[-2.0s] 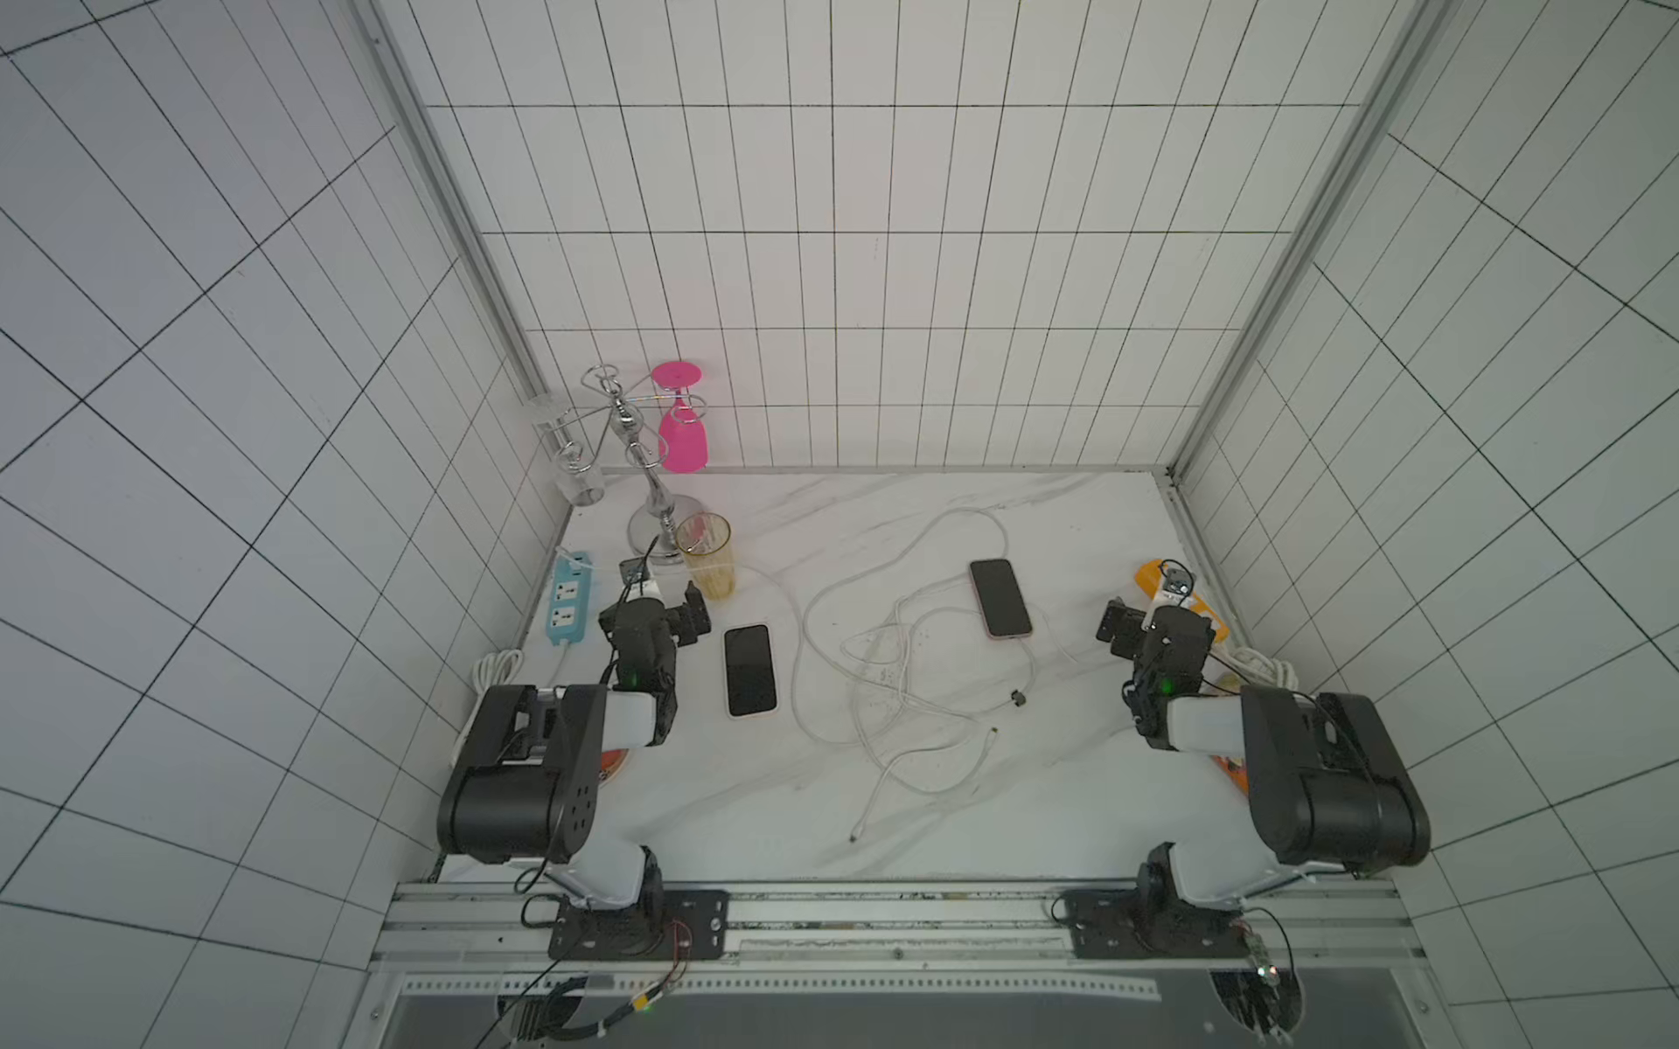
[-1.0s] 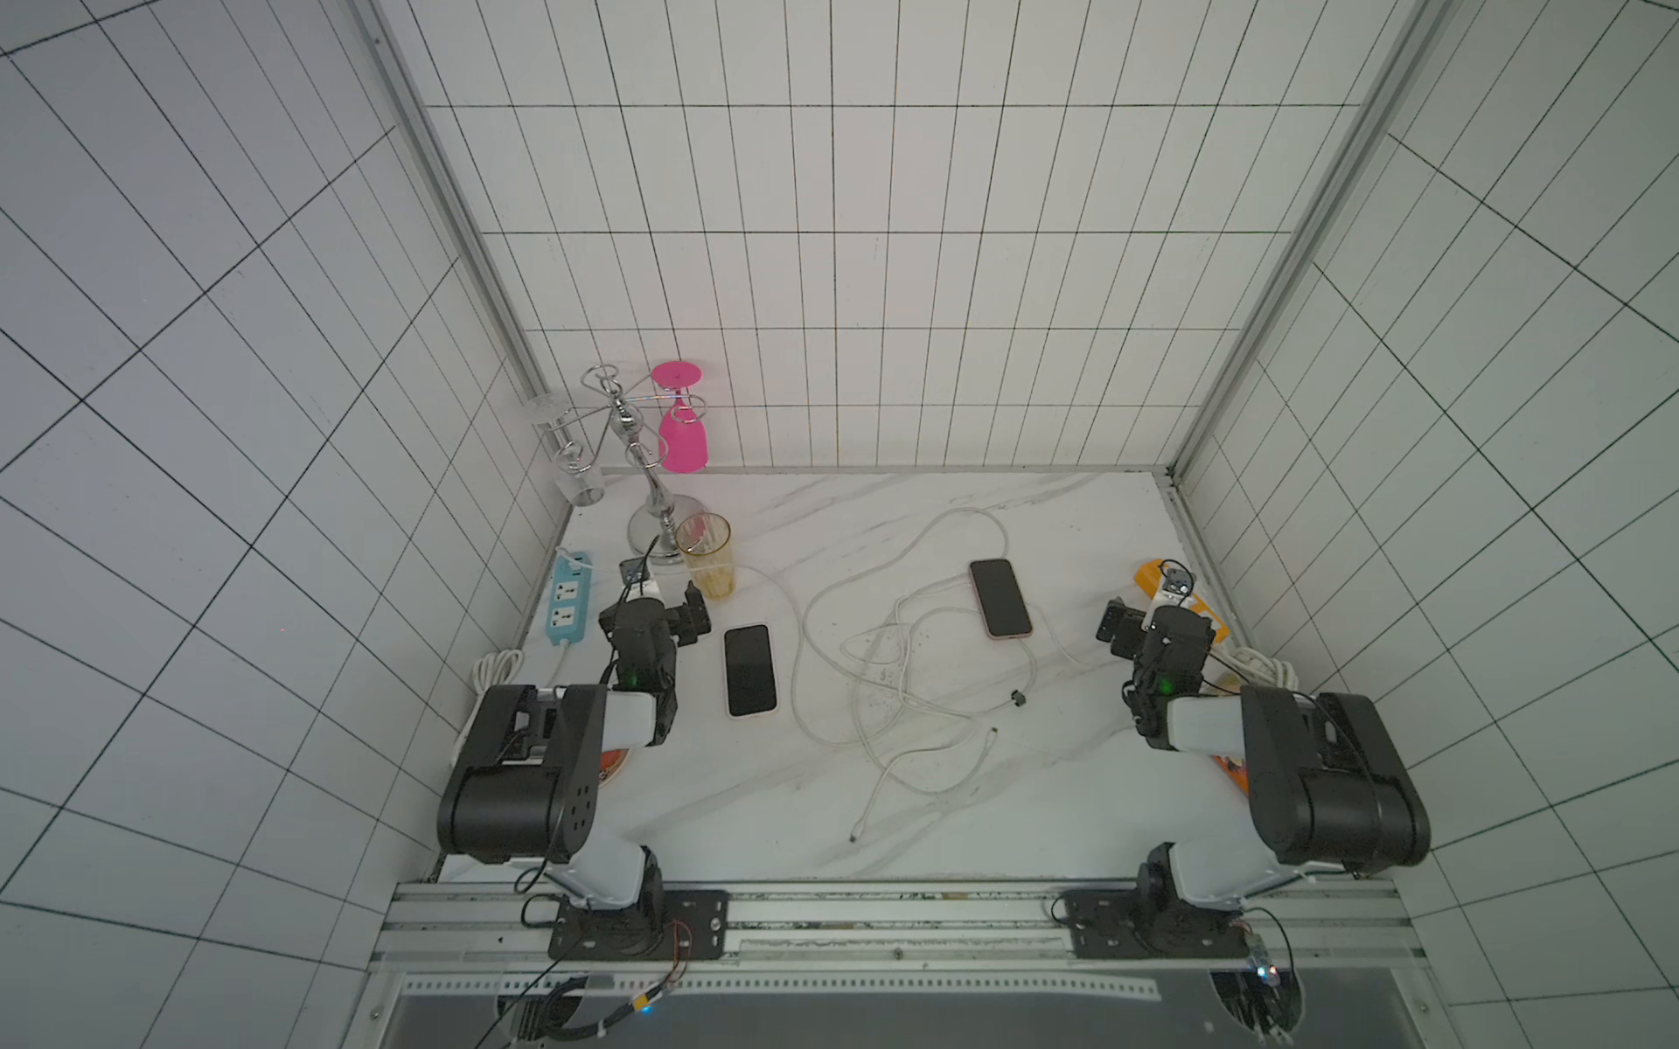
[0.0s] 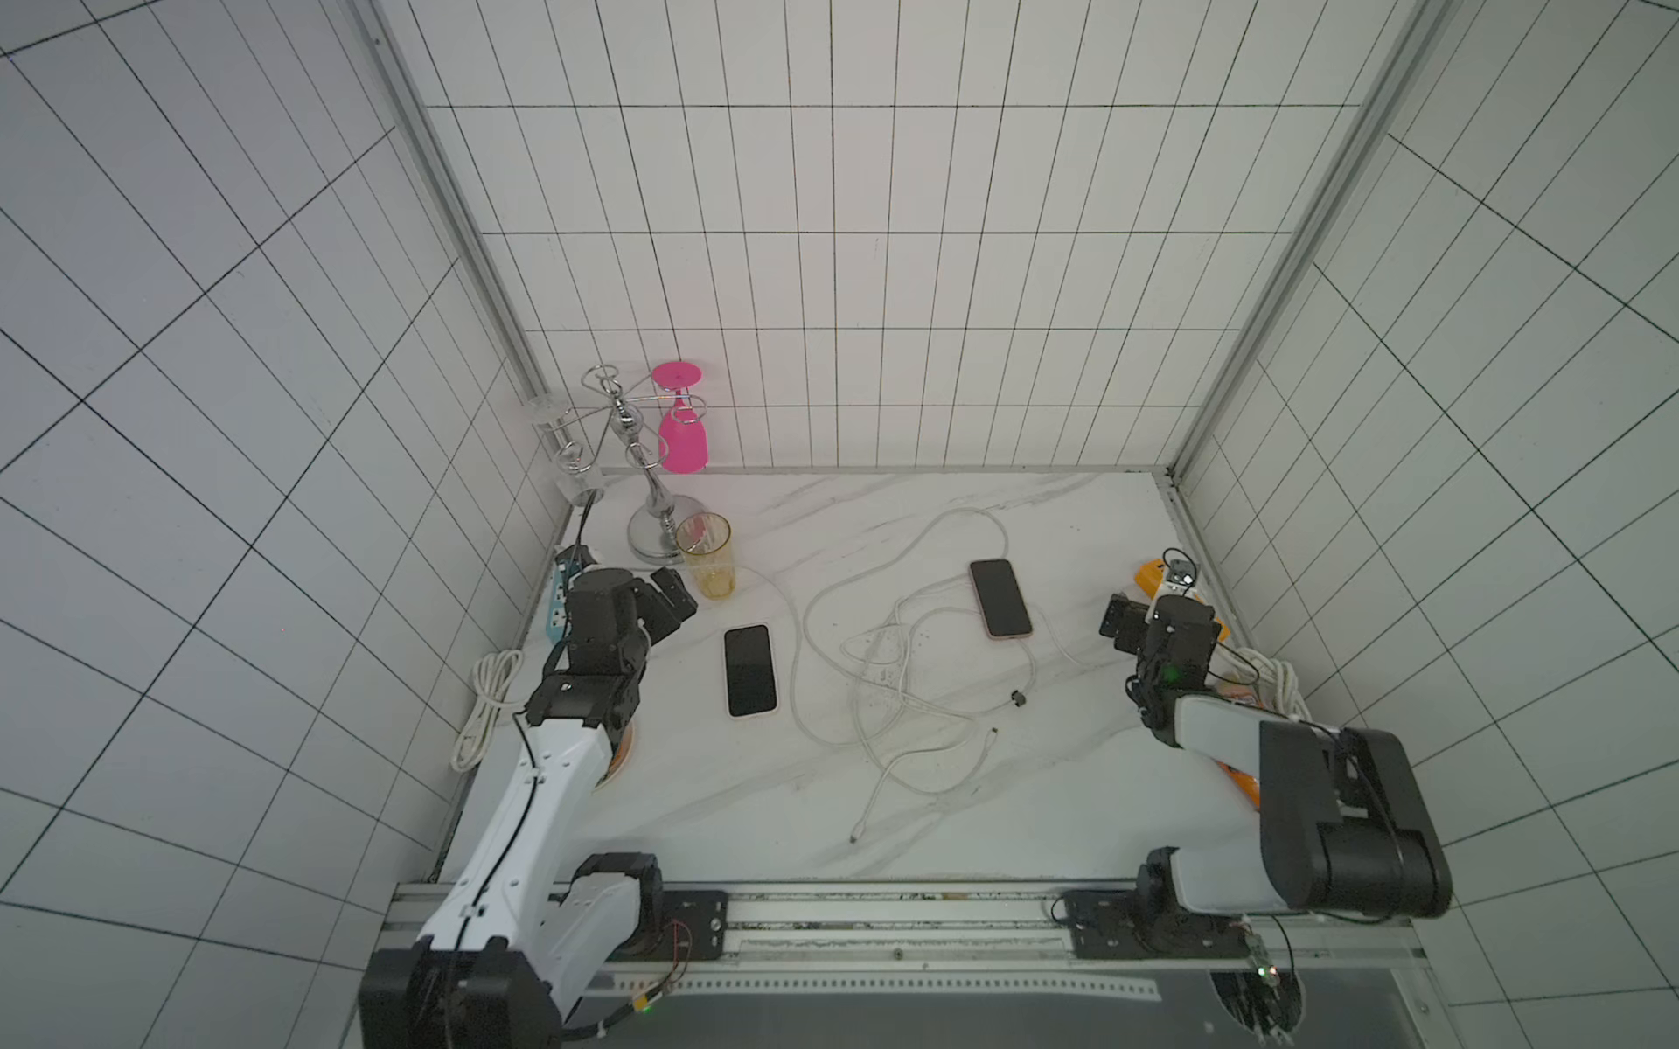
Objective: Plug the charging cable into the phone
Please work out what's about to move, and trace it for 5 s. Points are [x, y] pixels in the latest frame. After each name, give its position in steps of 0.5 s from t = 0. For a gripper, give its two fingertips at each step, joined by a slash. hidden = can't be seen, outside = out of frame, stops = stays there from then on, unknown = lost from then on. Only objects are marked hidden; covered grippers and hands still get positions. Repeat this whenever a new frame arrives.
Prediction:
robot's left gripper: [617, 615]/[674, 577] [654, 653]/[706, 617] [739, 702]/[794, 681] [731, 715]/[787, 689] [732, 719]/[788, 693] [739, 721]/[795, 696] [822, 728]/[874, 732] [947, 747]/[982, 774] [961, 759]/[985, 781] [968, 765]/[978, 774] [962, 759]/[963, 760]
robot's right gripper: [1123, 594]/[1190, 614] [1021, 586]/[1071, 591] [959, 750]/[998, 747] [985, 744]/[1014, 752] [971, 740]/[991, 747] [987, 741]/[989, 742] [1018, 721]/[1030, 727] [1049, 721]/[1073, 735] [1066, 720]/[1089, 737] stops

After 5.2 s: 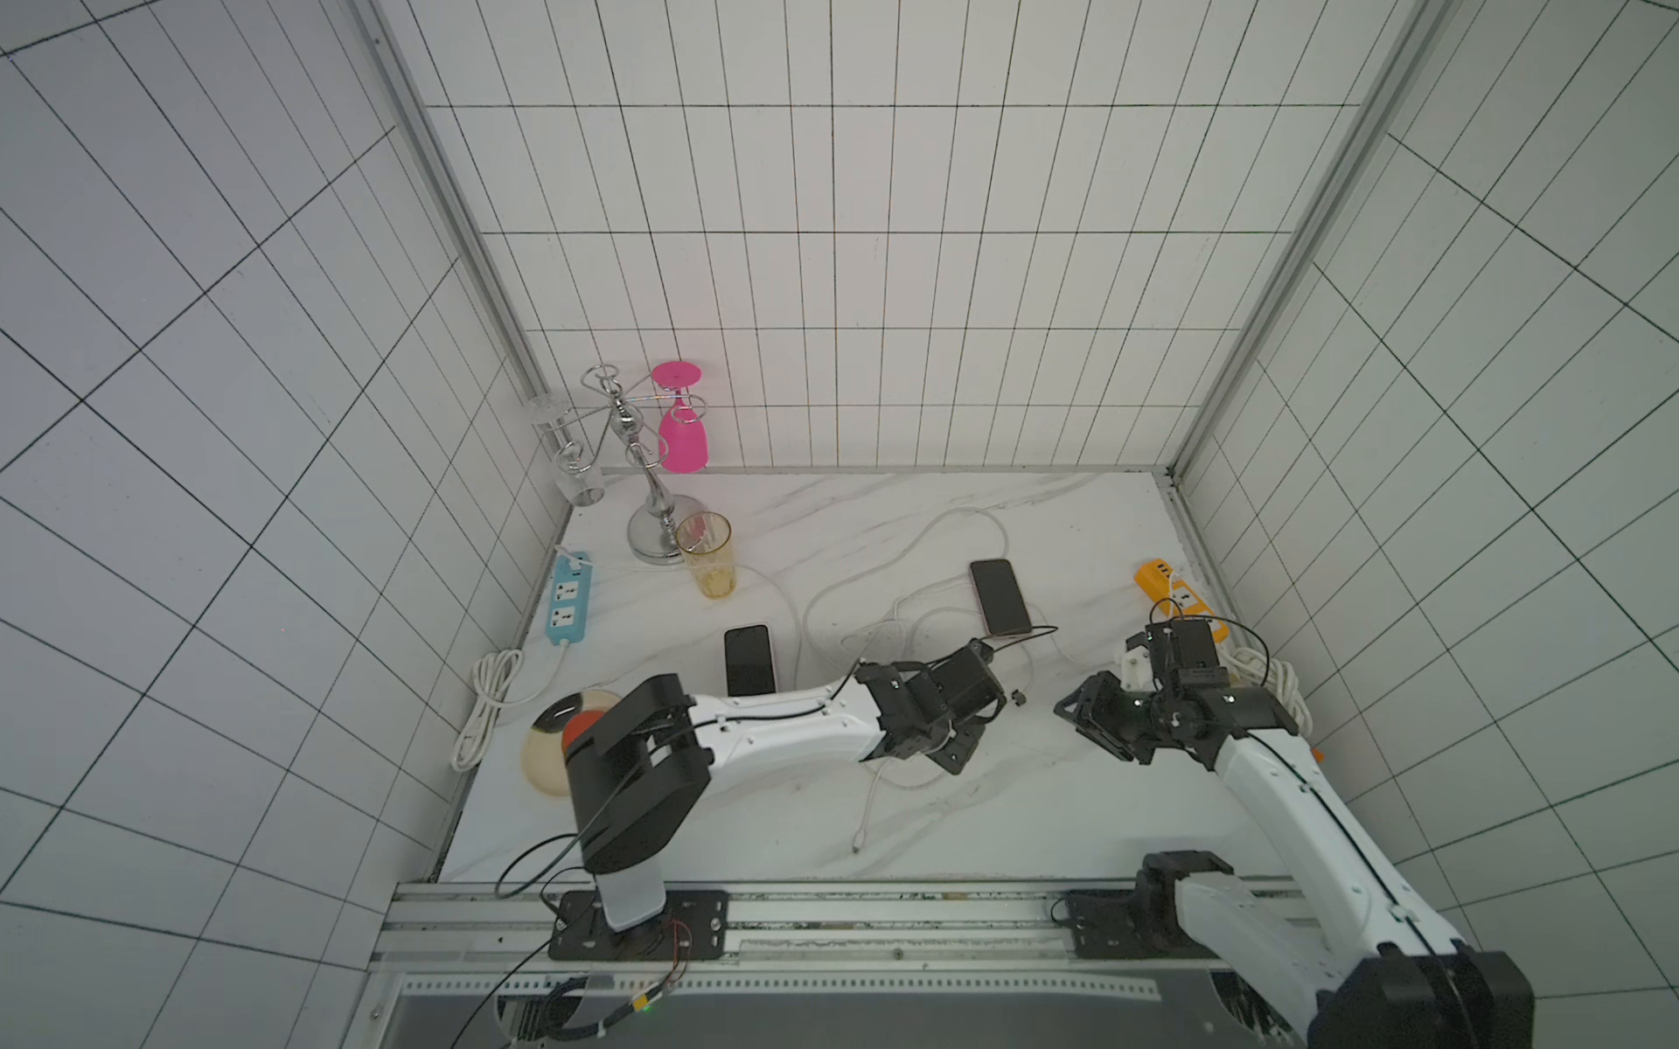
robot's left gripper: [953, 732]/[954, 733] [930, 718]/[931, 719] [956, 763]/[980, 784] [938, 753]/[963, 774] [946, 752]/[967, 770] [950, 743]/[970, 759] [944, 760]/[955, 769] [955, 756]/[967, 765] [957, 759]/[959, 761] [931, 731]/[932, 732] [952, 714]/[954, 715]
robot's right gripper: [1055, 709]/[1077, 726] [1003, 716]/[1024, 729] [1014, 715]/[1040, 729] [1023, 716]/[1049, 732] [1025, 715]/[1050, 731] [1027, 717]/[1054, 734] [1030, 717]/[1056, 734] [1032, 716]/[1058, 732] [1036, 713]/[1062, 731] [1017, 705]/[1037, 719] [976, 696]/[993, 704]

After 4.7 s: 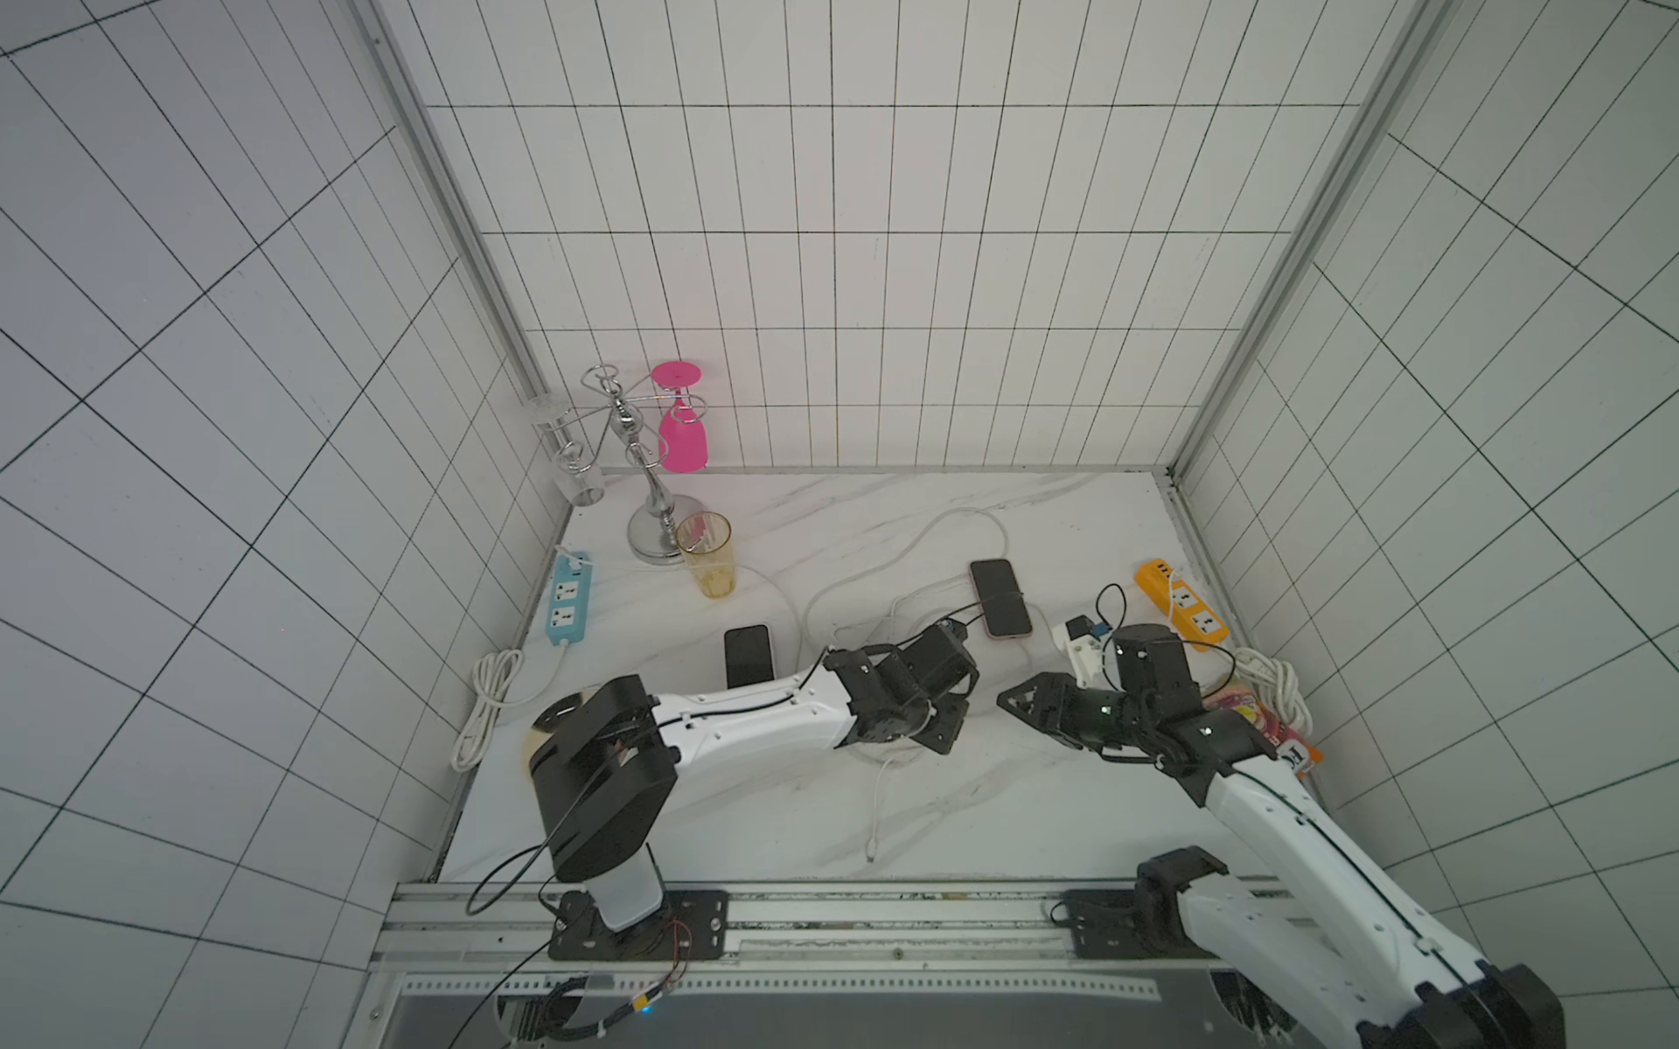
robot's left gripper: [944, 717]/[945, 718] [954, 715]/[955, 716] [961, 713]/[963, 714] [961, 712]/[965, 713] [934, 700]/[968, 720] [956, 713]/[962, 716] [955, 705]/[957, 706] [959, 703]/[961, 704] [962, 700]/[964, 702] [962, 700]/[965, 702] [918, 684]/[979, 708]
robot's right gripper: [997, 700]/[1016, 710] [969, 696]/[986, 704] [961, 687]/[974, 693] [960, 689]/[963, 690] [964, 659]/[966, 659] [964, 660]/[966, 661] [965, 663]/[980, 662] [953, 662]/[964, 661] [951, 651]/[957, 651] stops

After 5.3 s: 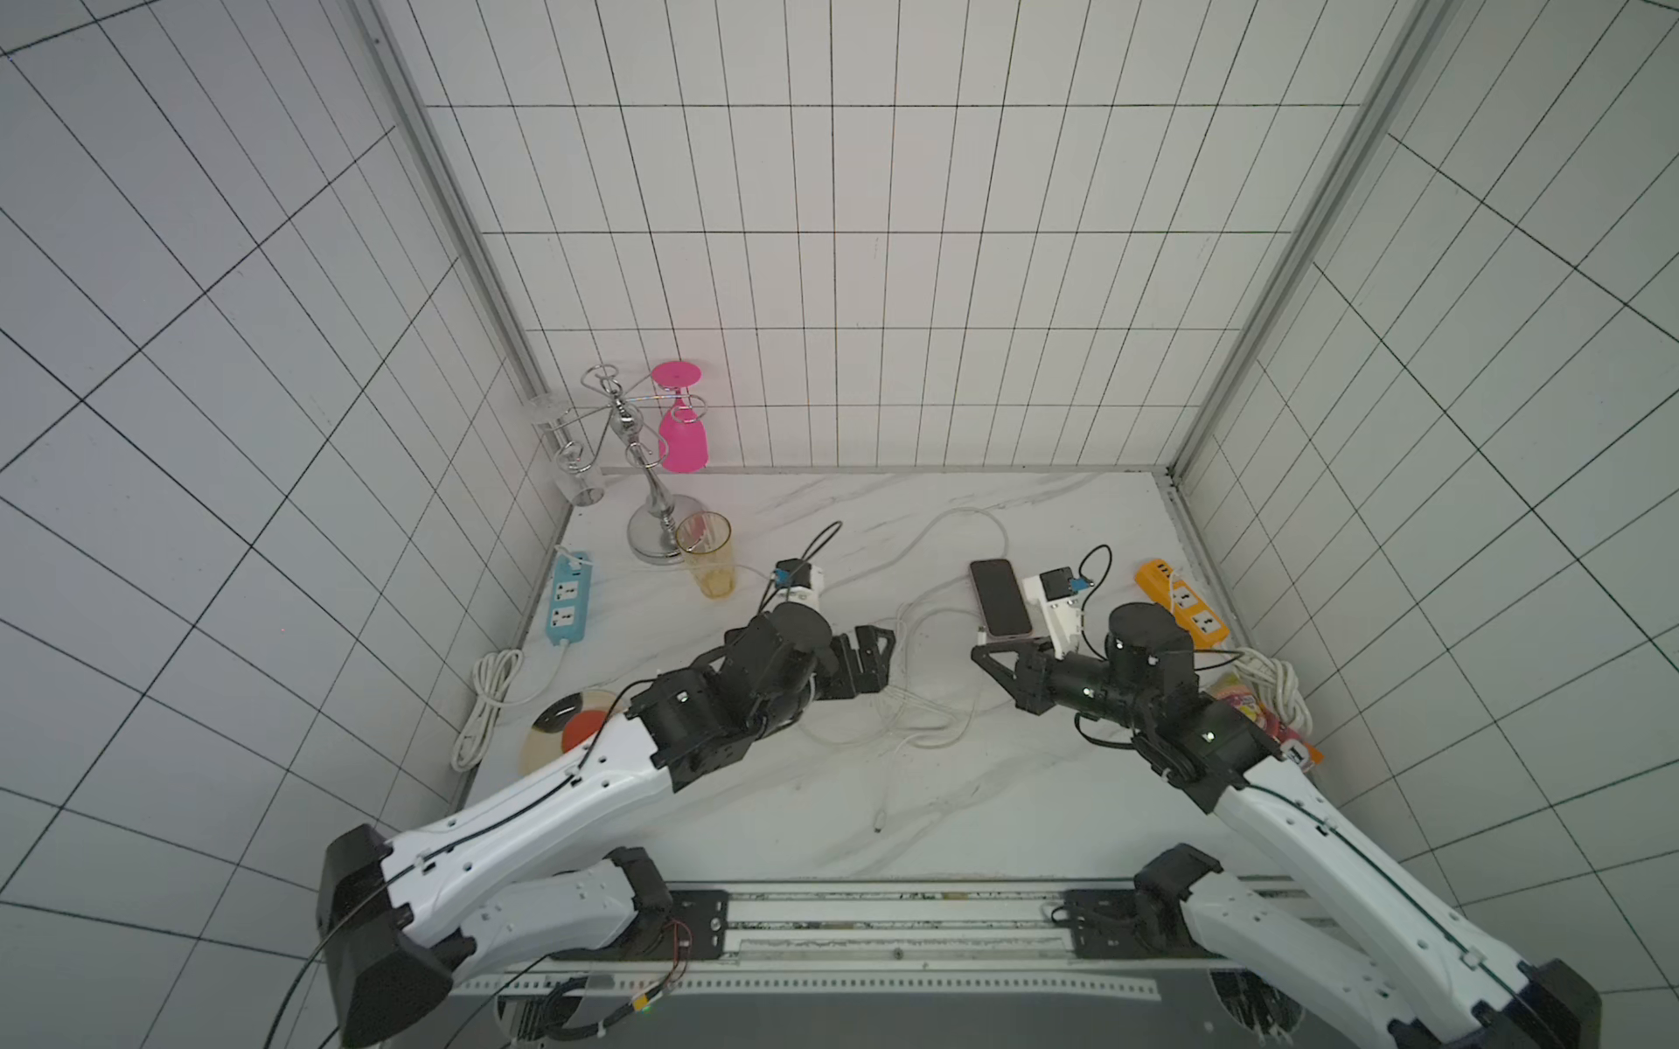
black smartphone: [750, 669] [750, 669] [750, 669] [750, 669] [750, 669] [754, 661] [775, 644] [825, 644] [836, 646] stops
robot's left gripper: [824, 645]/[890, 638] [706, 685]/[768, 653] [722, 675]/[781, 653] [717, 678]/[777, 667] [728, 671]/[776, 663] [728, 674]/[775, 664] [747, 637]/[792, 613] [806, 638]/[850, 609] [814, 641]/[857, 611] stops
robot's right gripper: [973, 651]/[975, 651] [989, 667]/[991, 666] [987, 674]/[990, 673] [987, 676]/[990, 676] [987, 676]/[990, 676] [986, 677]/[989, 677] [941, 720]/[943, 718] [888, 746]/[890, 744] [876, 727]/[878, 725] stops

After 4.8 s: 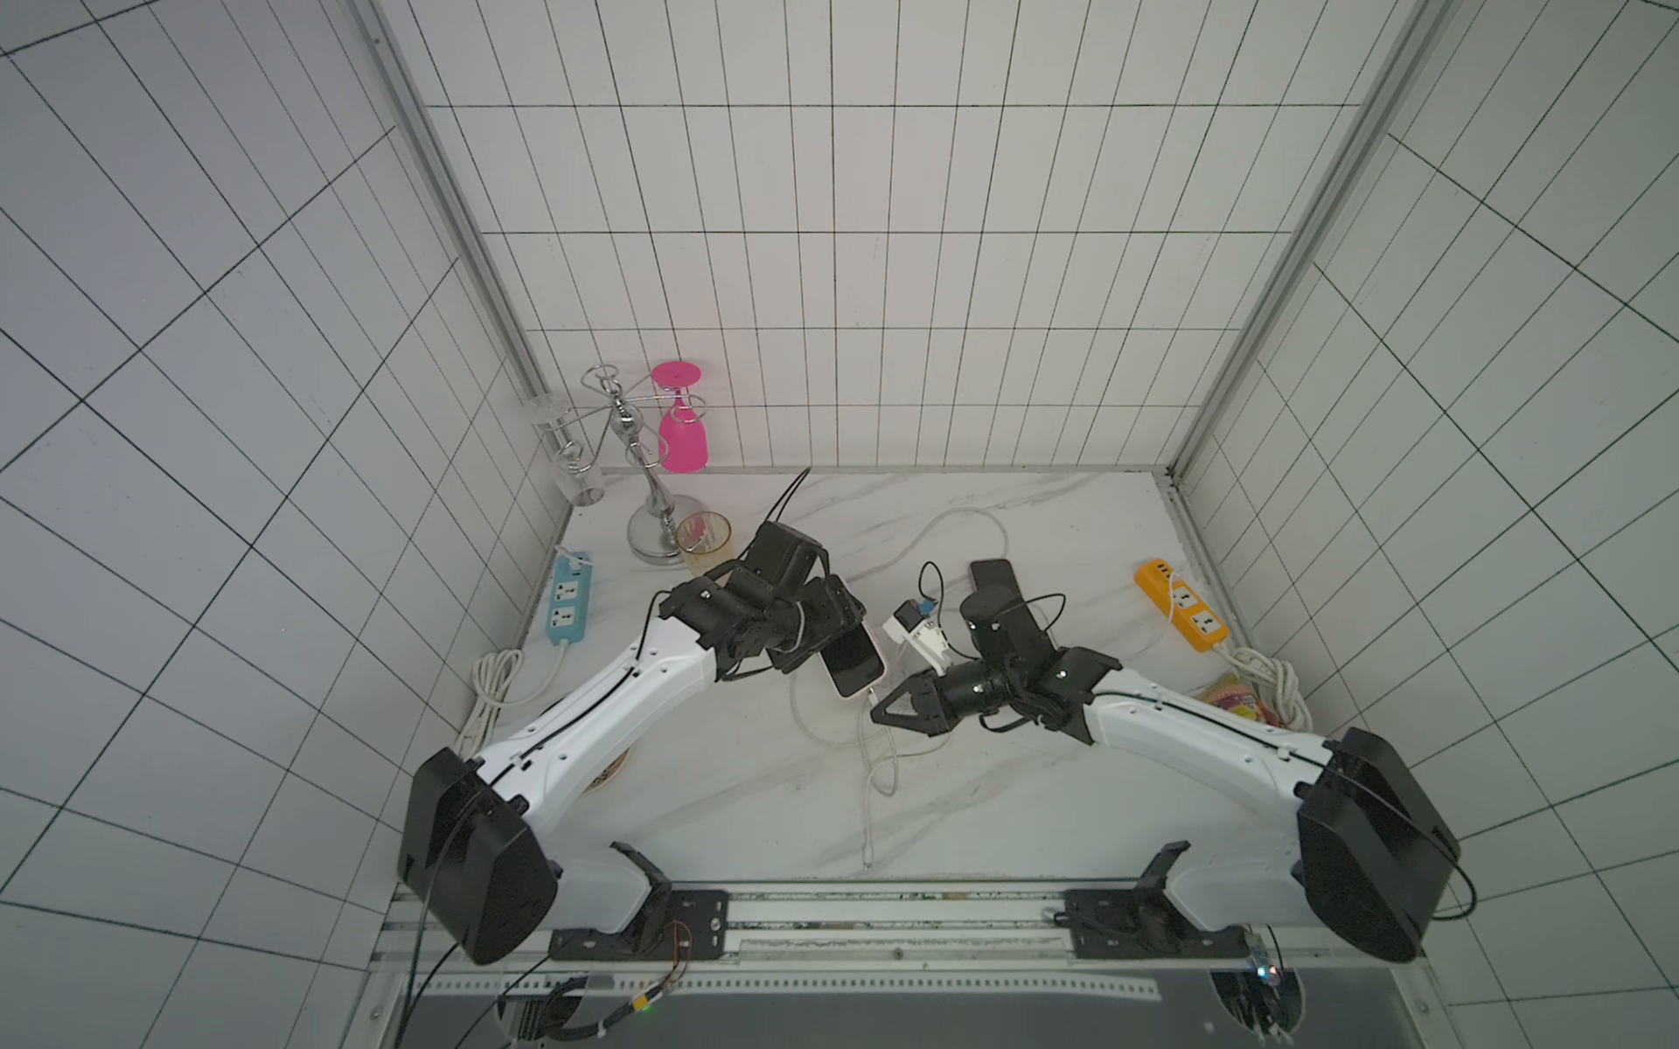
black smartphone: [842, 648] [842, 648] [845, 648] [845, 647] [845, 645] [847, 643] [832, 652] [787, 656] [749, 679] [756, 702] [761, 721]
robot's left gripper: [819, 643]/[861, 613] [821, 642]/[863, 612] [821, 641]/[863, 612] [821, 643]/[864, 614] [824, 642]/[866, 613] [824, 639]/[866, 610] [808, 649]/[849, 618] [759, 655]/[798, 619] [719, 690]/[756, 652] [734, 708]/[773, 673] [735, 723]/[776, 691]
robot's right gripper: [873, 714]/[874, 713] [871, 712]/[872, 711] [873, 709]/[875, 709] [872, 708]/[874, 707] [872, 704]/[874, 703] [874, 698]/[875, 698] [869, 670]/[880, 665] [906, 691]/[924, 679] [902, 744]/[929, 731] [894, 746]/[917, 740] [858, 741]/[887, 734]

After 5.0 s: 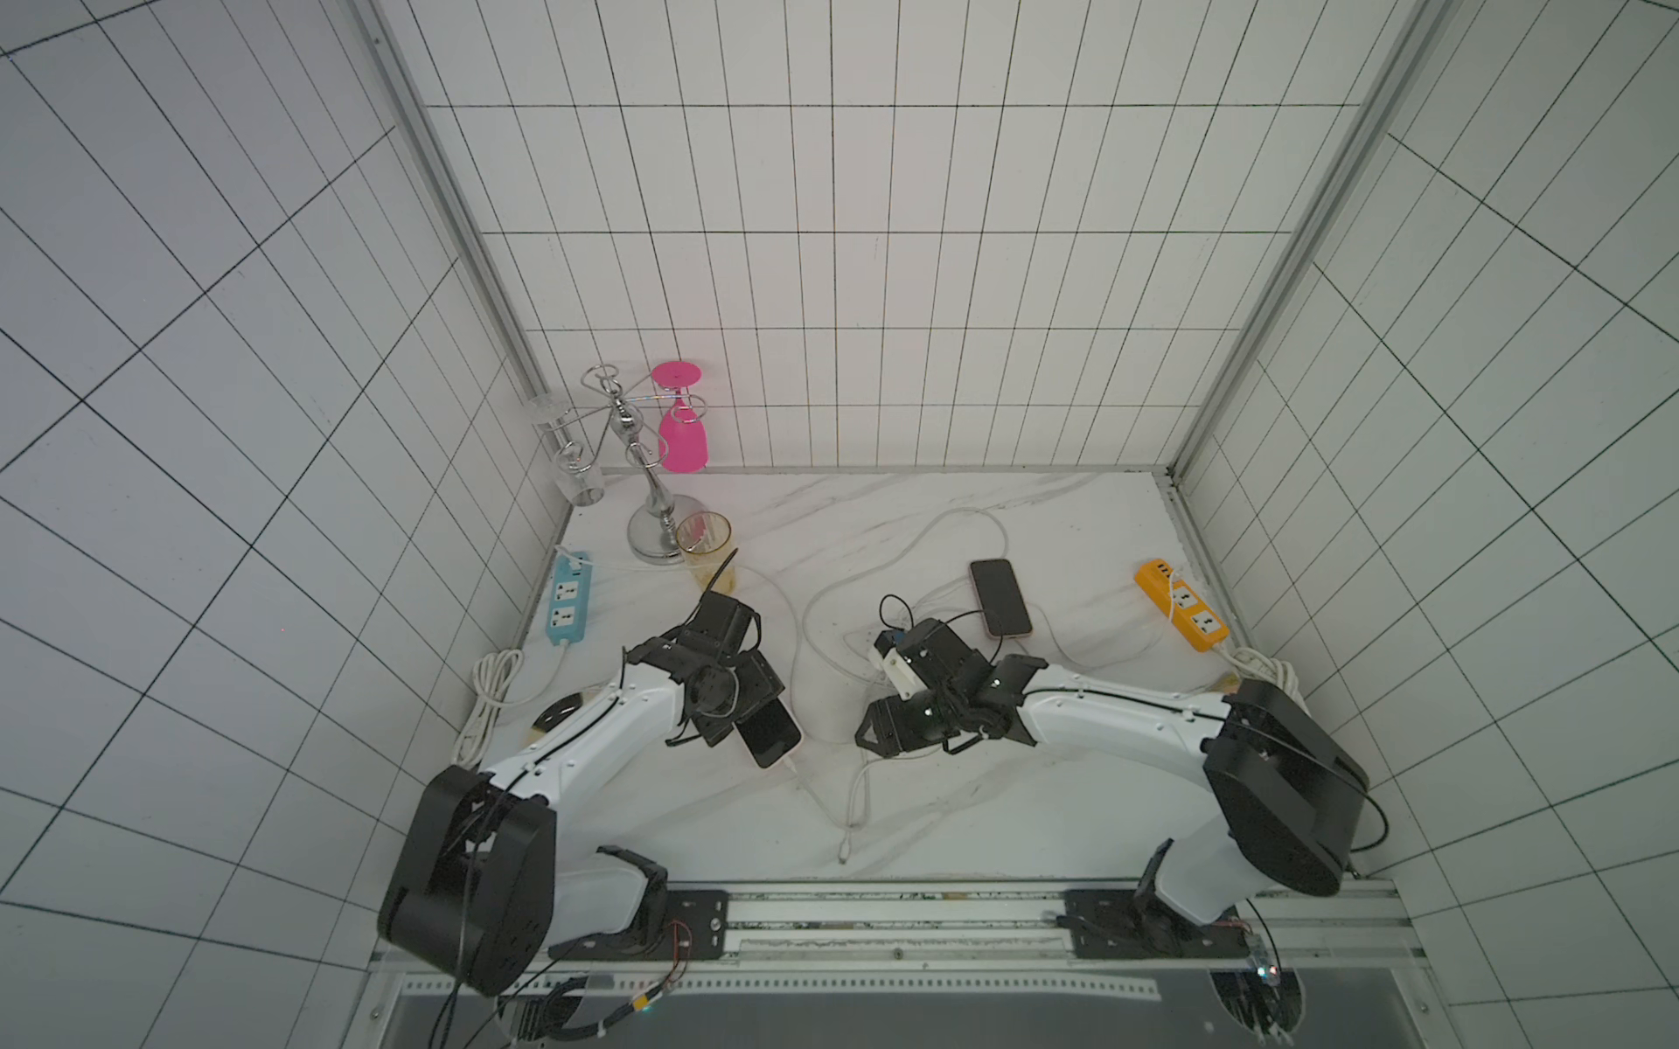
white charging cable: [866, 687] [866, 687] [866, 687] [866, 687] [866, 687] [866, 687] [866, 687] [866, 687] [868, 680] [876, 662] [881, 656]
robot's left gripper: [735, 723]/[776, 691] [734, 723]/[774, 690] [729, 737]/[770, 705] [728, 731]/[776, 696] [716, 720]/[772, 682] [710, 716]/[766, 675] [709, 733]/[764, 691] [709, 740]/[764, 698] [711, 742]/[765, 699] [738, 690]/[778, 653] [830, 663]/[865, 644]
robot's right gripper: [858, 740]/[887, 733] [868, 770]/[900, 766] [860, 761]/[894, 763] [860, 756]/[893, 760] [872, 738]/[905, 737] [881, 736]/[905, 713] [893, 766]/[904, 728] [883, 772]/[890, 740] [882, 751]/[883, 748] [937, 672]/[939, 671] [934, 658]/[936, 659]

